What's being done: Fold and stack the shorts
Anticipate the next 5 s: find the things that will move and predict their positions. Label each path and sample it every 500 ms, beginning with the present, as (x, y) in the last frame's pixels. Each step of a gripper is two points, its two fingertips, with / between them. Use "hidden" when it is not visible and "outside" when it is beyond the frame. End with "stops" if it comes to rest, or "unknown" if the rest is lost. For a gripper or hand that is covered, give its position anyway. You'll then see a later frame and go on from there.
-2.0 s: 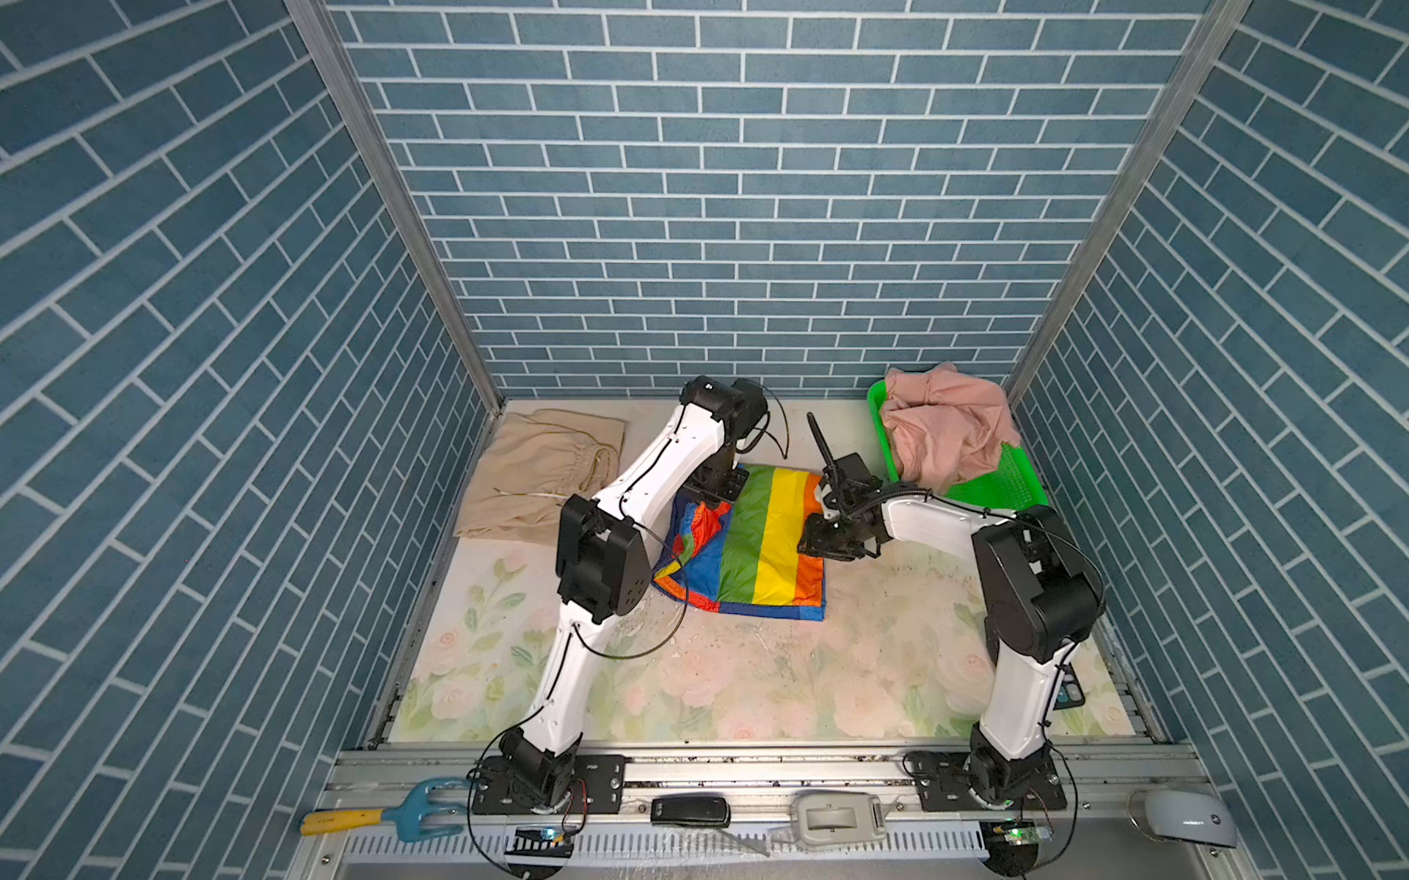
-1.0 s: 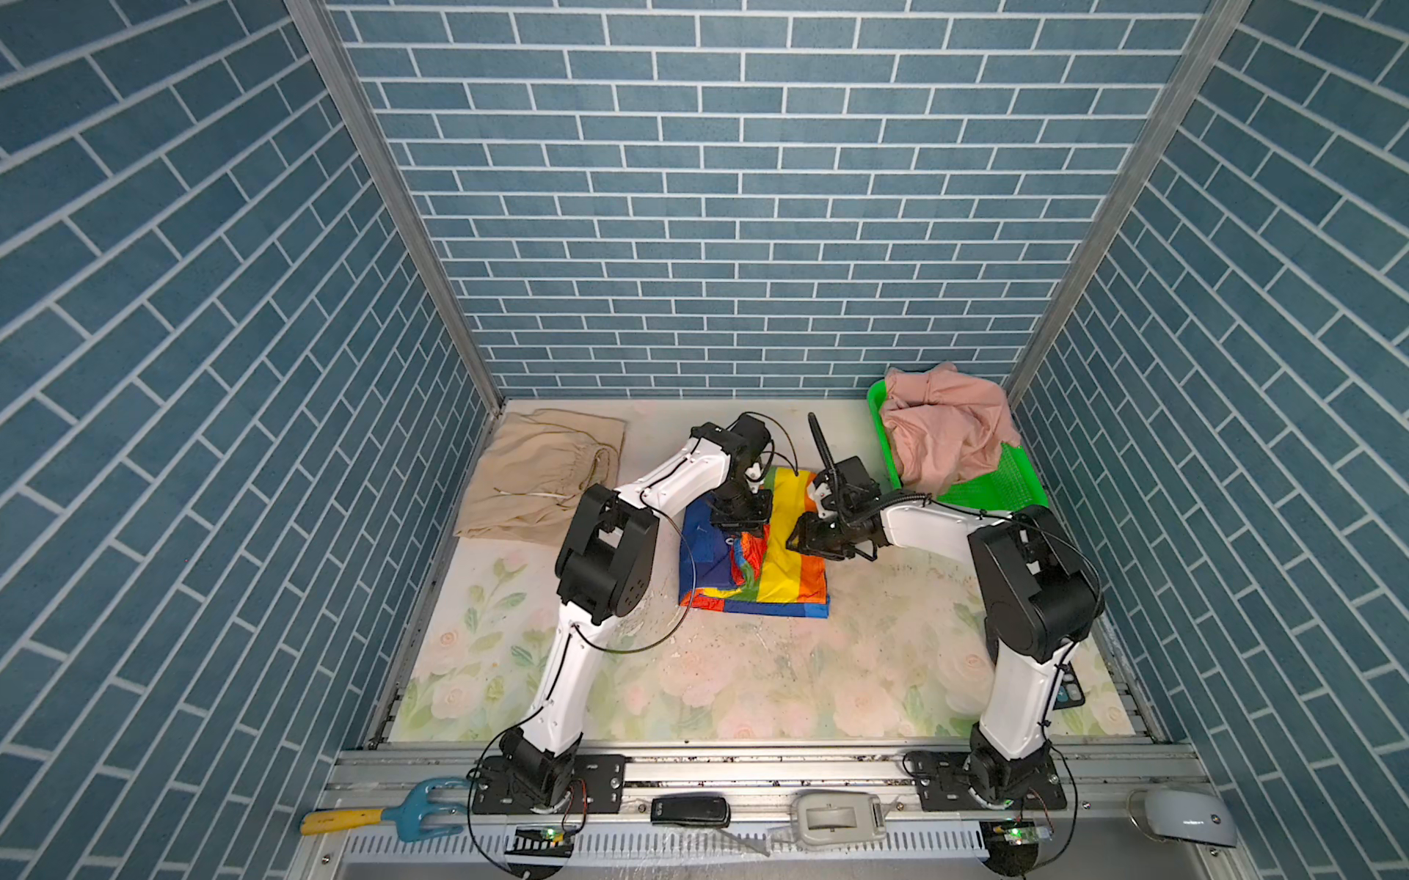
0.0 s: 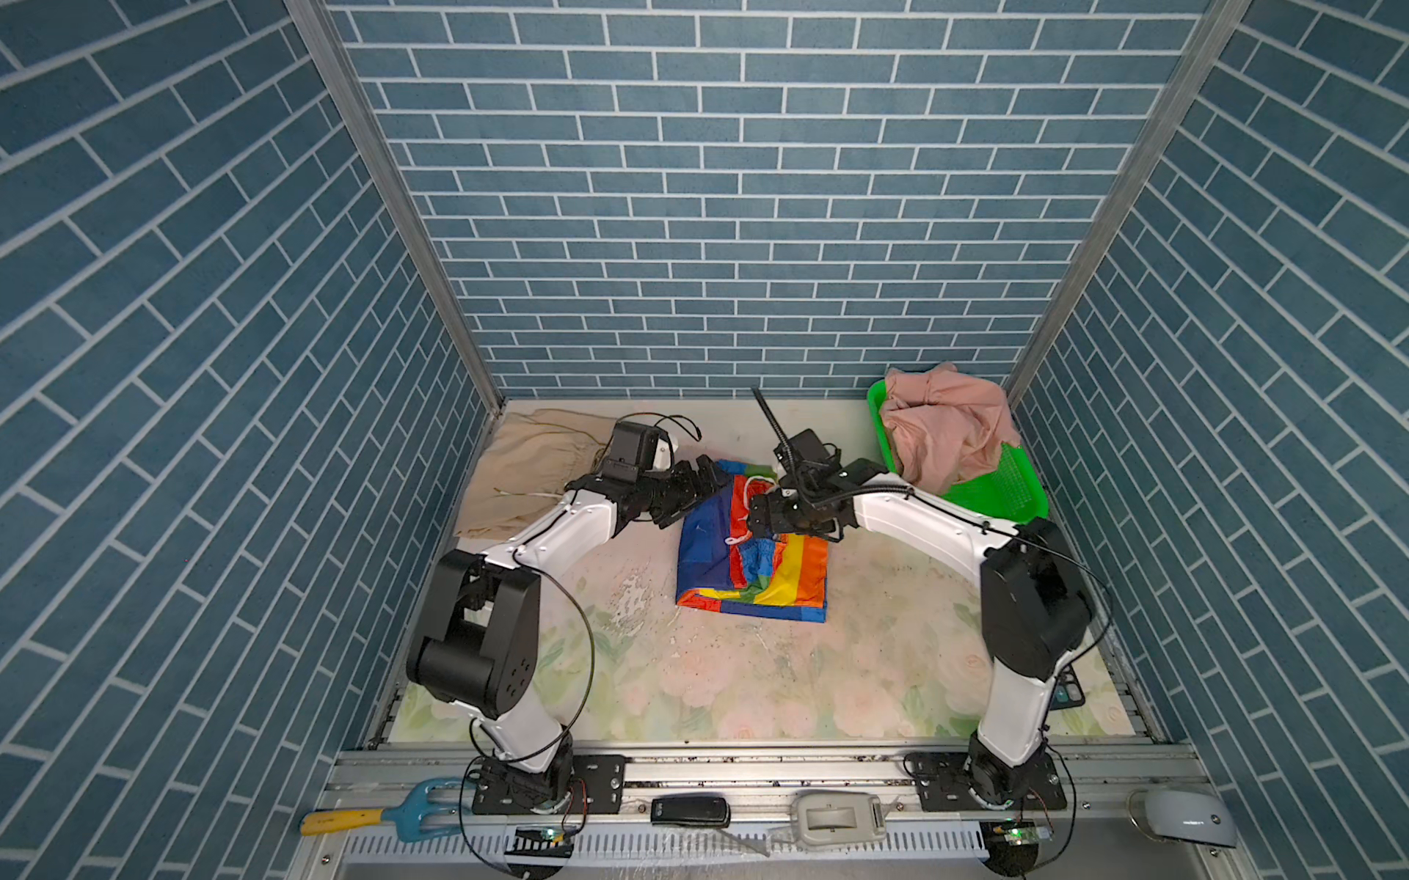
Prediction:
rainbow striped shorts: (753, 543) (753, 543) (754, 543) (755, 543) (760, 544) (773, 546) stops
robot's left gripper: (694, 504)/(730, 479) (694, 505)/(726, 477) (717, 524)/(747, 495) (720, 530)/(749, 499) (683, 500)/(706, 465) (701, 520)/(726, 487) (733, 557)/(761, 527) (729, 541)/(762, 515) (702, 542)/(745, 529) (704, 566)/(741, 554) (721, 551)/(722, 551)
robot's right gripper: (750, 524)/(798, 521) (751, 544)/(783, 537) (788, 552)/(815, 547) (779, 535)/(820, 530) (741, 539)/(790, 528) (792, 563)/(843, 554) (811, 565)/(861, 565) (816, 555)/(865, 559) (812, 532)/(861, 537) stops

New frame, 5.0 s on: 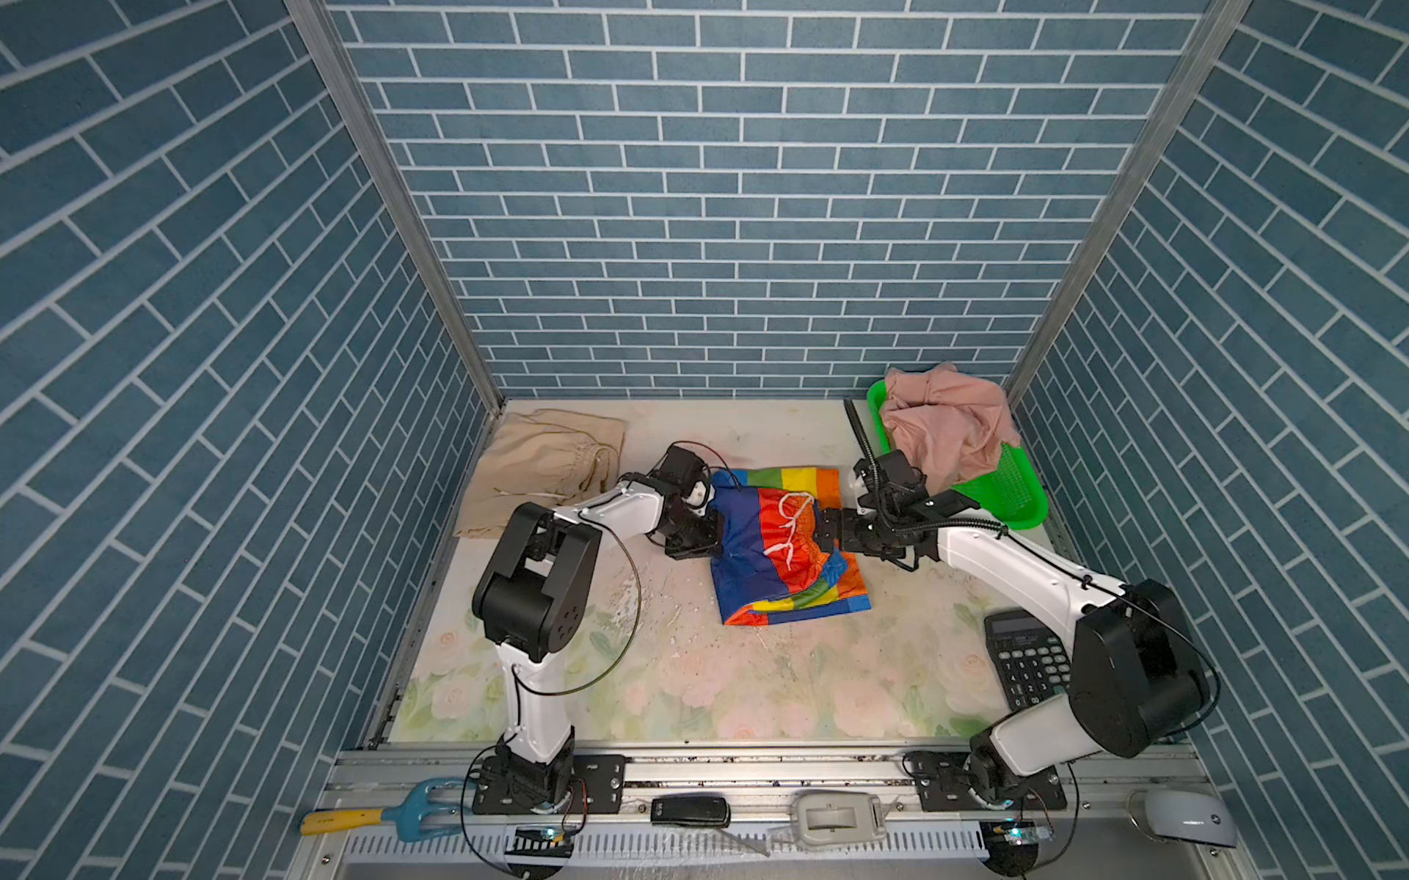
rainbow striped shorts: (784, 546) (700, 510) (643, 502) (600, 480) (582, 466) (576, 463) (562, 471) (558, 473) (553, 473) (544, 476) (540, 477)
robot's left gripper: (721, 551)/(722, 551) (647, 483)/(649, 484) (591, 448)/(592, 449) (560, 418)/(561, 418) (538, 418)/(540, 419) (508, 427)/(510, 427) (492, 461)/(493, 461) (489, 452)/(490, 453) (483, 446)/(484, 446) (466, 468)/(489, 471) (497, 381)/(556, 393)
robot's right gripper: (816, 536)/(865, 541) (801, 529)/(847, 536) (751, 517)/(795, 519) (718, 501)/(760, 501) (703, 508)/(745, 507) (700, 515)/(741, 514) (700, 522)/(741, 522) (698, 523)/(740, 523) (697, 521)/(739, 522) (695, 522)/(737, 523) (729, 497)/(776, 491)

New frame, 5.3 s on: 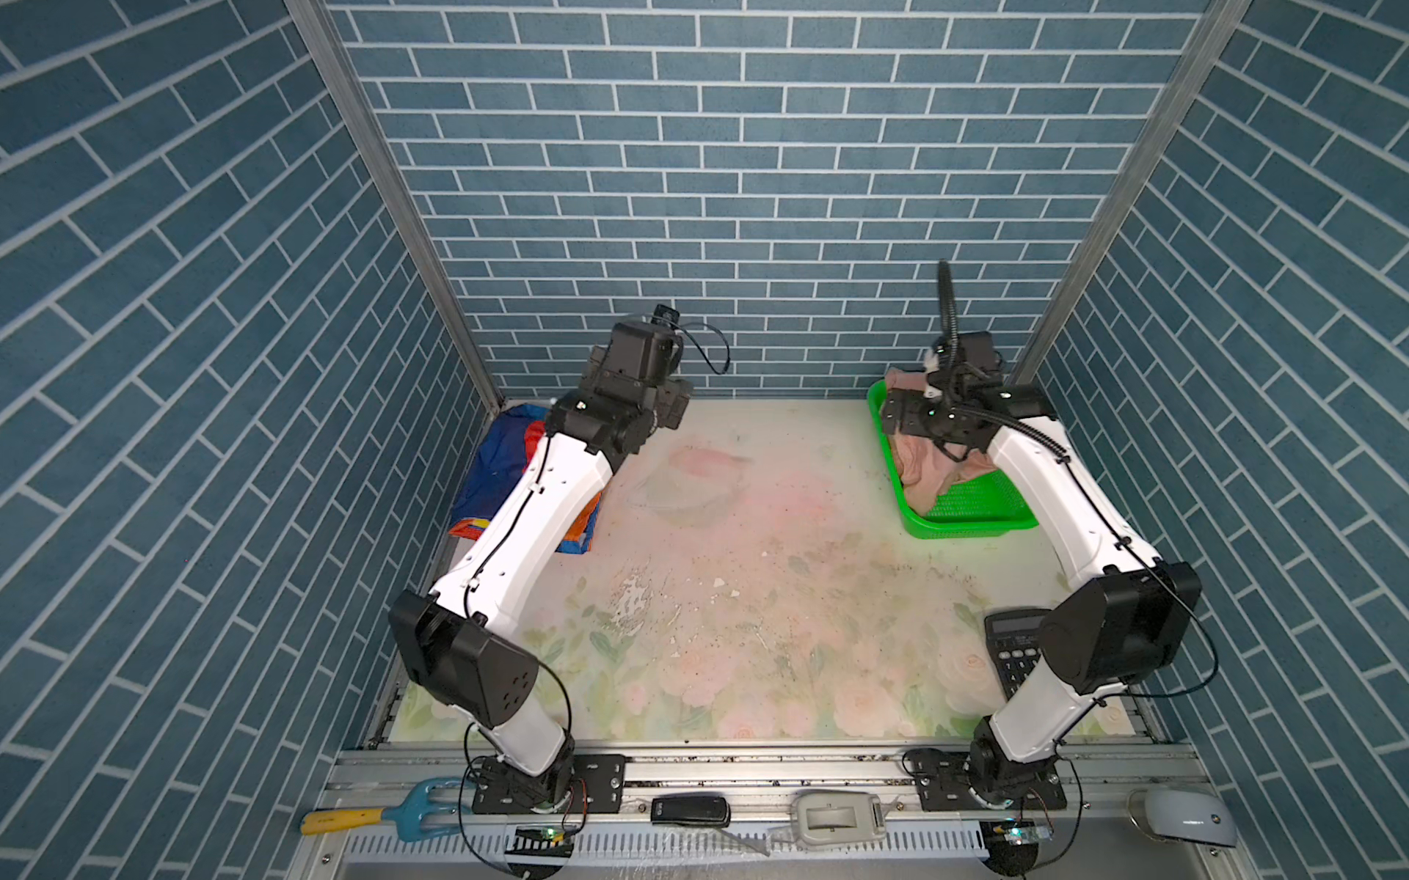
pink shorts: (940, 433) (940, 431) (931, 383) (811, 470) (743, 544) (740, 550) (752, 539) (775, 511) (779, 505) (771, 515) (771, 514)
robot's left gripper: (609, 365)/(669, 389) (767, 439)/(805, 480) (759, 441)/(804, 479) (621, 421)/(689, 428) (639, 484)/(696, 486) (669, 518)/(721, 515) (699, 550)/(748, 544) (687, 555)/(737, 549) (657, 531)/(708, 521) (653, 545)/(702, 533) (709, 545)/(756, 537)
robot's right gripper: (882, 417)/(937, 424) (901, 456)/(940, 471) (924, 386)/(926, 386) (838, 334)/(847, 335) (794, 466)/(830, 473) (788, 537)/(823, 540) (778, 505)/(779, 505) (829, 388)/(830, 389) (744, 452)/(745, 452) (772, 500)/(812, 504) (810, 531)/(851, 540)

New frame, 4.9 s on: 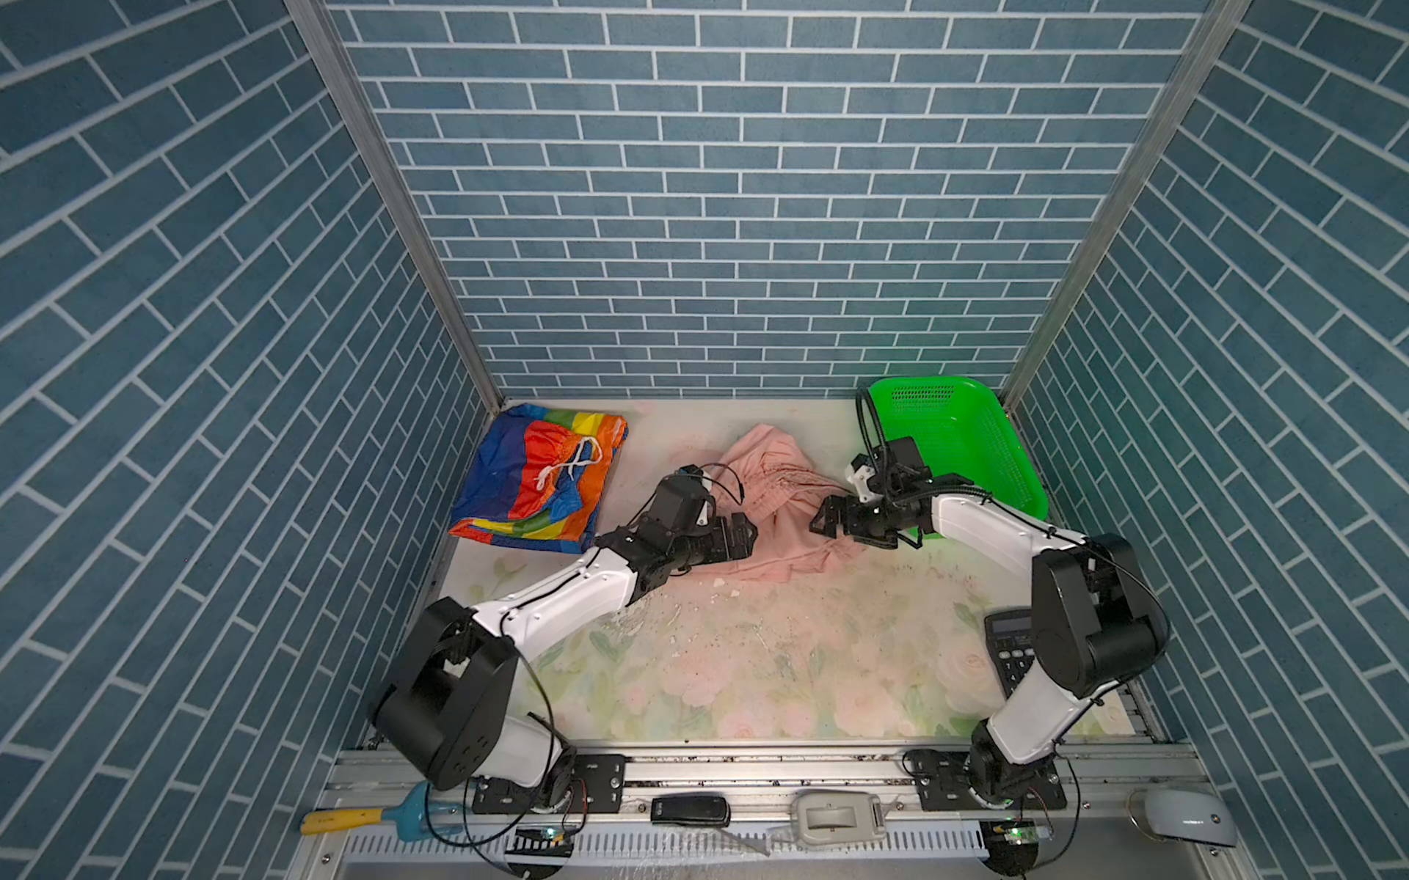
robot's left gripper: (708, 540)/(755, 532) (707, 560)/(754, 552) (755, 577)/(799, 571) (761, 581)/(807, 575) (704, 535)/(754, 528) (724, 499)/(773, 499) (702, 523)/(743, 523) (753, 558)/(792, 556) (737, 543)/(786, 539) (749, 519)/(797, 518) (735, 534)/(781, 533)
robot's right gripper: (811, 528)/(853, 537) (814, 530)/(830, 534) (807, 477)/(808, 477) (744, 464)/(764, 464) (783, 522)/(825, 526) (766, 555)/(793, 562) (795, 533)/(796, 533) (801, 494)/(828, 494) (828, 573)/(870, 576) (813, 596)/(835, 599) (848, 578)/(849, 578)

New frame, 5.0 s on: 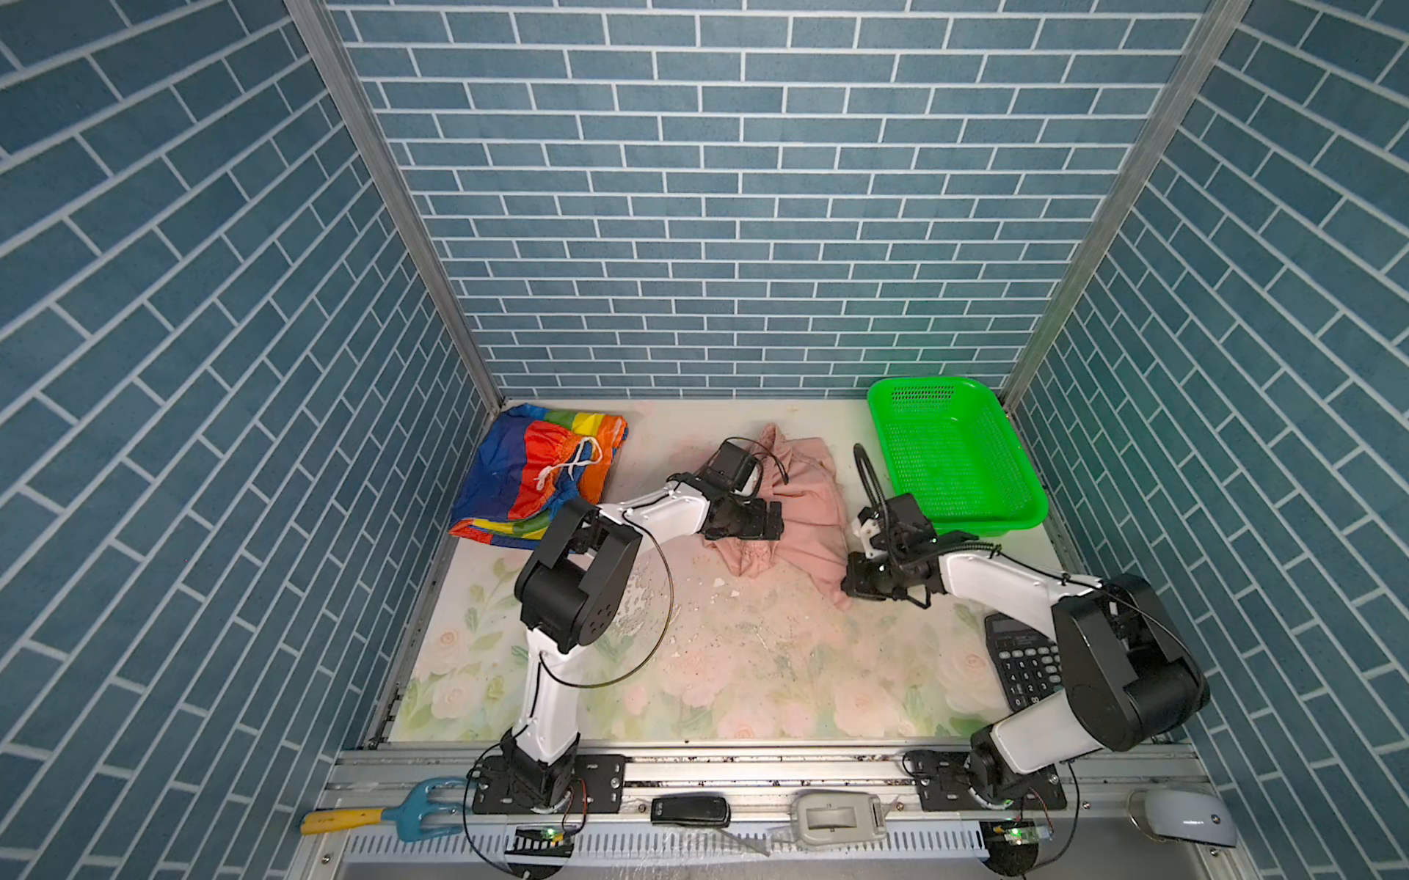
pink shorts: (782, 513) (771, 531) (762, 537) (762, 537) (762, 537) (756, 524) (741, 484) (744, 472) (769, 405) (774, 445) (744, 537)
robot's left gripper: (735, 532)/(781, 531) (746, 584)/(794, 583) (698, 448)/(746, 447) (695, 471)/(741, 470) (699, 480)/(739, 475) (720, 476)/(722, 476) (654, 380)/(657, 380) (634, 372)/(636, 372) (605, 286)/(608, 287) (567, 281)/(571, 282) (621, 421)/(623, 420)
robot's right gripper: (843, 586)/(845, 586) (849, 511)/(851, 512) (847, 549)/(848, 549) (847, 550)/(848, 550) (848, 553)/(849, 553) (848, 555)/(849, 555) (874, 497)/(875, 497) (897, 459)/(898, 459) (1024, 342)/(1025, 342) (1082, 270)/(1084, 270) (871, 385)/(872, 386)

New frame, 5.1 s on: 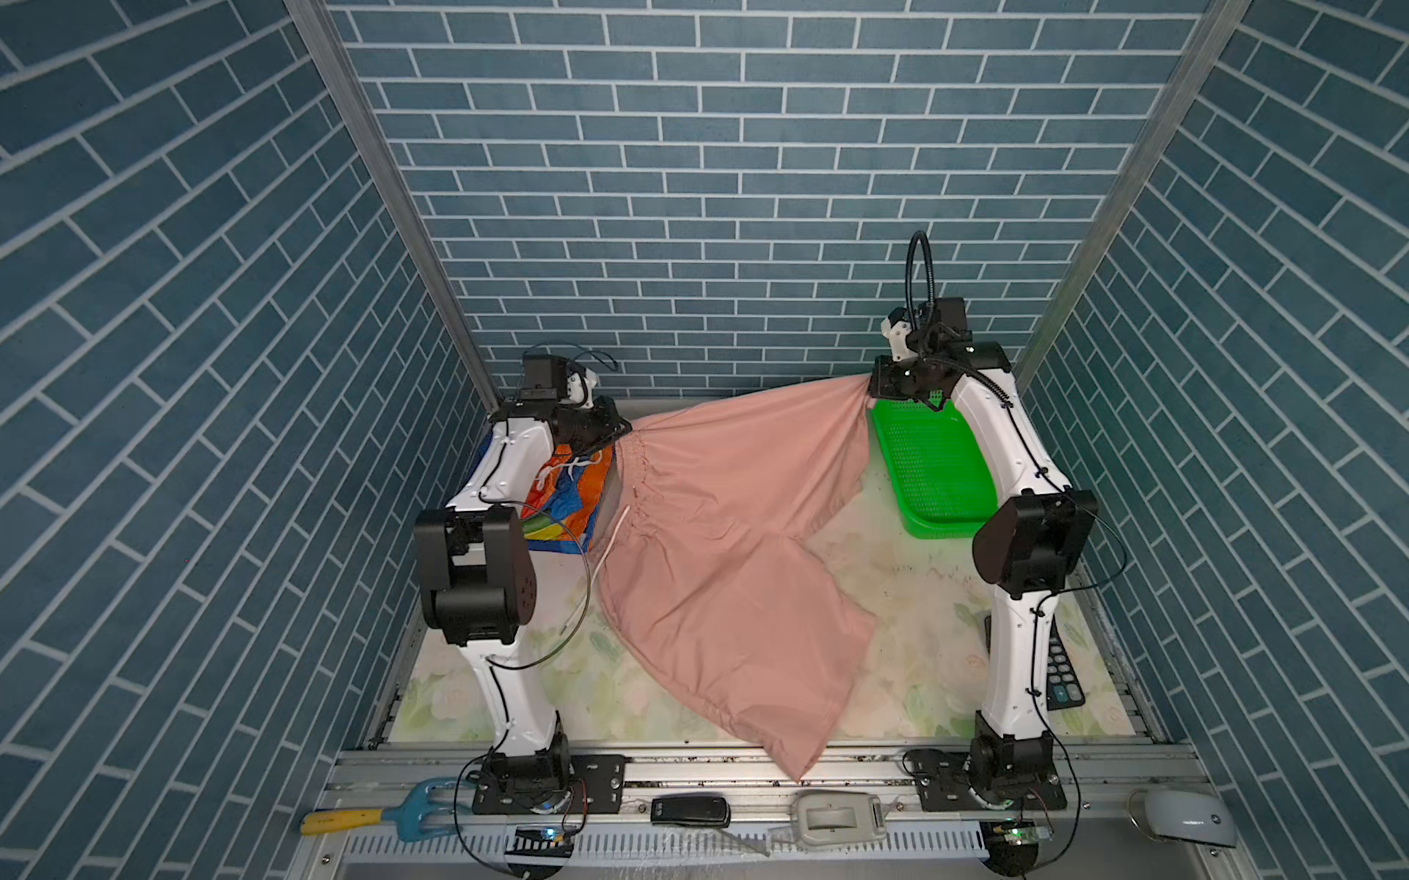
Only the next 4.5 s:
pink shorts: (740, 550) (744, 504) (748, 542) (748, 548) (748, 548) (748, 548) (748, 548) (751, 547) (767, 543) (768, 541)
robot's left gripper: (625, 427)/(627, 426) (633, 385)/(635, 384) (608, 458)/(625, 444) (598, 477)/(627, 444) (607, 515)/(641, 484) (596, 536)/(636, 507) (606, 548)/(645, 518) (609, 546)/(646, 515) (628, 540)/(663, 509) (636, 551)/(670, 519)
robot's right gripper: (870, 382)/(871, 382) (887, 404)/(888, 404) (859, 573)/(860, 573) (838, 613)/(839, 613) (821, 634)/(855, 630) (815, 650)/(859, 643) (815, 651)/(846, 646) (831, 637)/(832, 637) (877, 604)/(879, 604) (855, 590)/(907, 591)

